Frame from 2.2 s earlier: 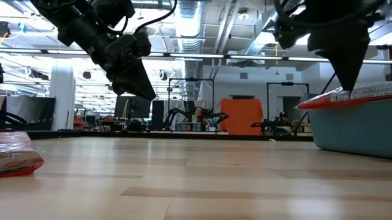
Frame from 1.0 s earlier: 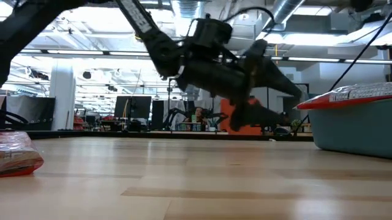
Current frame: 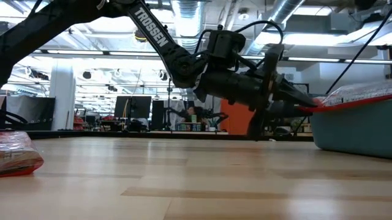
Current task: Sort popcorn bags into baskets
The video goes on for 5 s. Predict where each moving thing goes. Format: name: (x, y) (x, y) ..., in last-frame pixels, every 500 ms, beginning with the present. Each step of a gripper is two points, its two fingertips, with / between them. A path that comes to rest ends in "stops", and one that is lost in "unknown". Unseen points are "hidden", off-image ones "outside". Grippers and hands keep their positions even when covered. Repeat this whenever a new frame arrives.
red popcorn bag: (356, 97) (355, 80) (300, 57) (240, 36) hidden hidden hidden hidden hidden hidden (239, 9)
robot's left gripper: (314, 111)/(316, 107) (317, 75)/(317, 75) outside outside outside outside outside outside outside outside outside
robot's right gripper: (360, 7)/(364, 12) outside/(375, 7) outside/(358, 13) outside/(309, 5) outside outside outside outside outside outside outside

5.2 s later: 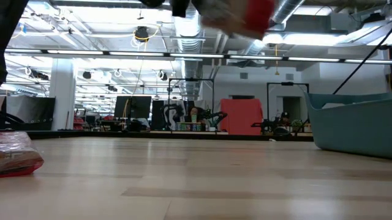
red popcorn bag: (239, 9) (306, 30) (361, 48) (364, 64) (372, 70) (364, 95) (363, 100) (363, 100) (365, 103) stops
robot's left gripper: outside outside outside outside outside outside (171, 4)/outside (140, 13)/(137, 3) (127, 34)/(124, 24) (16, 66)/(8, 58) outside
robot's right gripper: outside (341, 22)/(340, 23) (379, 37)/(377, 37) outside/(388, 49) outside outside (358, 38)/(351, 46) (337, 97)/(336, 97) (372, 97)/(369, 96) (345, 81)/(343, 82) (329, 74)/(328, 76)

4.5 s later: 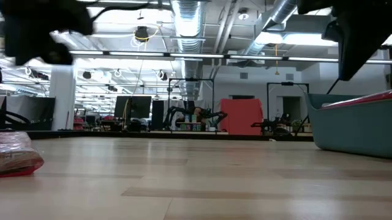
red popcorn bag: (16, 155) (16, 155) (16, 155) (25, 154) (49, 150) (61, 147) (61, 147) (65, 148) (73, 149) (78, 149) (104, 147)
robot's left gripper: (16, 66)/(8, 58) outside outside outside (138, 123)/(138, 123) (115, 98)/(115, 98) (52, 131)/(52, 131) (63, 138)/(63, 138) (109, 141)/(109, 141) (117, 120)/(117, 120) (95, 131)/(95, 131)
robot's right gripper: (345, 81)/(343, 82) (329, 74)/(328, 76) (316, 71)/(315, 72) (302, 67)/(301, 69) (242, 56)/(244, 58) (231, 57)/(235, 62) (228, 57)/(233, 62) (228, 57)/(232, 61) (224, 54)/(229, 59) stops

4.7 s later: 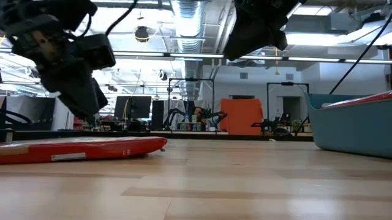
red popcorn bag: (80, 150) (120, 146) (160, 142) (170, 142) (185, 142) (179, 144) (179, 144) (179, 144) (183, 144) (189, 144) (189, 143)
robot's left gripper: (99, 114)/(99, 114) (107, 146)/(107, 146) (160, 138)/(160, 138) (142, 125)/(142, 125) (125, 152)/(125, 152) (149, 121)/(149, 121) (150, 125)/(150, 125) (153, 141)/(153, 141) (151, 149)/(151, 149) (157, 130)/(157, 130) (171, 134)/(171, 134)
robot's right gripper: (224, 55)/(229, 59) (224, 55)/(229, 60) (224, 55)/(229, 60) (225, 55)/(230, 60) (225, 54)/(230, 59) (233, 76)/(239, 82) (225, 69)/(232, 75) (219, 65)/(234, 80) (215, 95)/(233, 108) (206, 127)/(226, 138) (205, 126)/(225, 138)

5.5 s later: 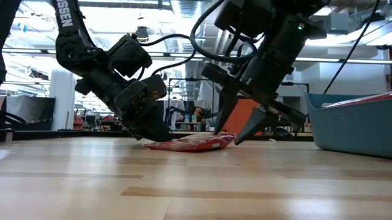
red popcorn bag: (190, 142) (190, 142) (193, 133) (203, 109) (213, 86) (346, 42) (369, 79) (369, 88) (369, 90) (363, 91) (356, 95)
robot's left gripper: (159, 158)/(159, 158) (156, 160)/(156, 160) (158, 160)/(158, 160) (162, 138)/(162, 138) (148, 70)/(148, 70) (142, 70)/(142, 70) (142, 71)/(142, 71) (142, 71)/(142, 71) (142, 71)/(142, 71) (148, 62)/(148, 62) outside
robot's right gripper: (214, 132)/(235, 142) (209, 138)/(229, 149) (197, 140)/(215, 151) (202, 144)/(203, 145) (222, 87)/(223, 88) (352, 41)/(354, 42) outside outside outside (386, 71)/outside (284, 1)/(286, 12)

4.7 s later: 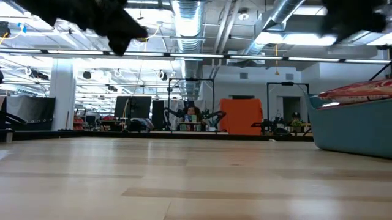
red popcorn bag: (361, 92) (352, 97) (347, 100) (347, 100) (347, 100) (347, 100) (348, 100) (354, 98) (355, 95) (352, 98) (344, 103)
robot's left gripper: (148, 34)/(148, 34) (131, 10)/(131, 10) (155, 41)/(155, 41) (236, 59)/(236, 59) (299, 102)/(299, 102) (318, 86)/(318, 86) (301, 96)/(301, 96) (317, 130)/(317, 130) (359, 102)/(359, 102) (350, 96)/(350, 96) (359, 80)/(359, 80)
robot's right gripper: (320, 42)/(330, 52) outside/(278, 2) (277, 3)/(276, 19) outside/(276, 16) outside/(277, 15) outside/(277, 15) outside/(279, 12) outside/(280, 16) outside/(280, 16) outside/(280, 14) outside

